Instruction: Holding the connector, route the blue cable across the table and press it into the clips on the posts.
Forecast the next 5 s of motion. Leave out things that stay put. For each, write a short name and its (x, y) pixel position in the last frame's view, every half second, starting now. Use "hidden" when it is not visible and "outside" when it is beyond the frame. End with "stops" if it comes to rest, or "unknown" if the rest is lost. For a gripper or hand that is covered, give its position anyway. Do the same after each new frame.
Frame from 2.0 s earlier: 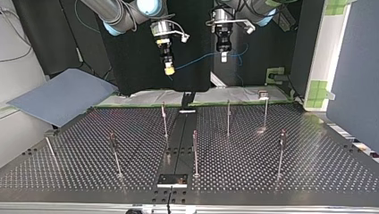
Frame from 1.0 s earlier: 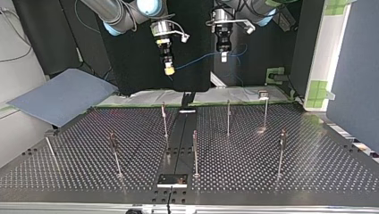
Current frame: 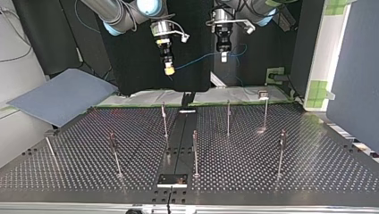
robot's right gripper: (171, 71) (171, 71) (171, 71) (171, 71) (171, 71) (171, 71) (174, 69) (177, 62) (177, 62) (177, 62) (178, 73)

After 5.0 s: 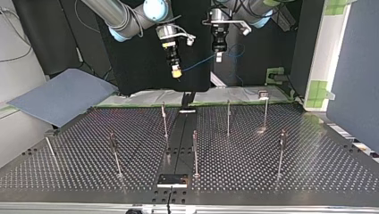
blue cable with connector: (227, 56) (231, 61) (236, 67) (241, 75) (247, 84) (255, 93) (262, 101) (269, 110) (274, 118) (278, 124) (282, 131)
robot's left gripper: (218, 61) (223, 69) (240, 72) (252, 81) (264, 87) (275, 99) (288, 108) (294, 121) (303, 128) (307, 134) (305, 137)
robot's right gripper: (178, 73) (185, 81) (190, 88) (199, 93) (208, 98) (216, 102) (223, 112) (232, 116) (236, 120) (242, 132) (247, 146)

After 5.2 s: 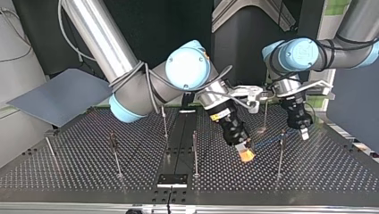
blue cable with connector: (283, 134) (282, 133) (282, 131) (282, 127) (280, 131) (277, 135) (275, 137) (275, 136) (274, 135) (271, 136) (270, 137)
robot's left gripper: (306, 138) (308, 140) (309, 136) (305, 133) (307, 143) (305, 152) (307, 152) (310, 145) (307, 135) (288, 116) (278, 111)
robot's right gripper: (248, 150) (242, 136) (244, 138) (245, 134) (241, 133) (233, 138) (231, 140) (231, 140) (229, 143) (225, 143) (221, 144)

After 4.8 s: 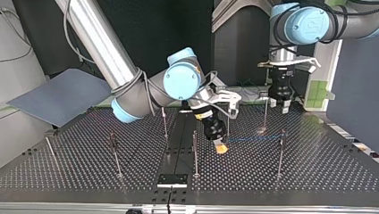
blue cable with connector: (270, 137) (269, 138) (269, 138) (269, 138) (269, 138) (268, 137) (265, 129) (262, 116) (257, 105) (253, 104) (250, 105)
robot's left gripper: (280, 109) (278, 117) (271, 129) (263, 142) (259, 145) (265, 146) (266, 138) (260, 122) (254, 107) (249, 104) (246, 106)
robot's right gripper: (223, 144) (221, 145) (220, 145) (220, 145) (220, 145) (220, 145) (222, 141) (218, 127) (214, 114) (211, 104) (206, 99)

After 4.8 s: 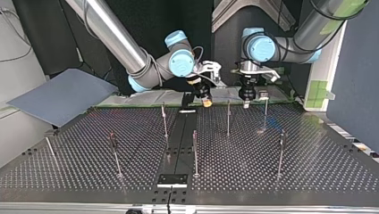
blue cable with connector: (251, 106) (249, 104) (248, 108) (246, 113) (245, 118) (245, 114) (245, 109) (245, 106) stops
robot's left gripper: (246, 107) (244, 104) (243, 112) (243, 118) (246, 128) (246, 124) (247, 114) (245, 109) (237, 95) (223, 96) (209, 96)
robot's right gripper: (208, 100) (201, 103) (202, 105) (198, 111) (192, 117) (189, 120) (186, 119) stops

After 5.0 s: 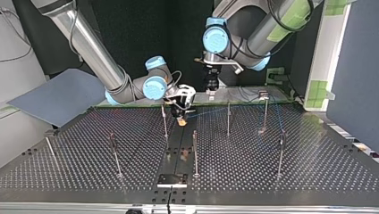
blue cable with connector: (245, 104) (245, 104) (245, 104) (245, 104) (245, 104) (245, 104) (245, 104) (243, 104) (239, 105) (235, 108) (232, 111)
robot's left gripper: (209, 96) (207, 106) (210, 113) (210, 116) (212, 121) (215, 120) (215, 116) (217, 107) (214, 112) (216, 127) (217, 131)
robot's right gripper: (184, 119) (184, 119) (184, 119) (184, 119) (184, 119) (185, 118) (184, 118) (180, 117) (173, 123) (161, 127) (151, 132)

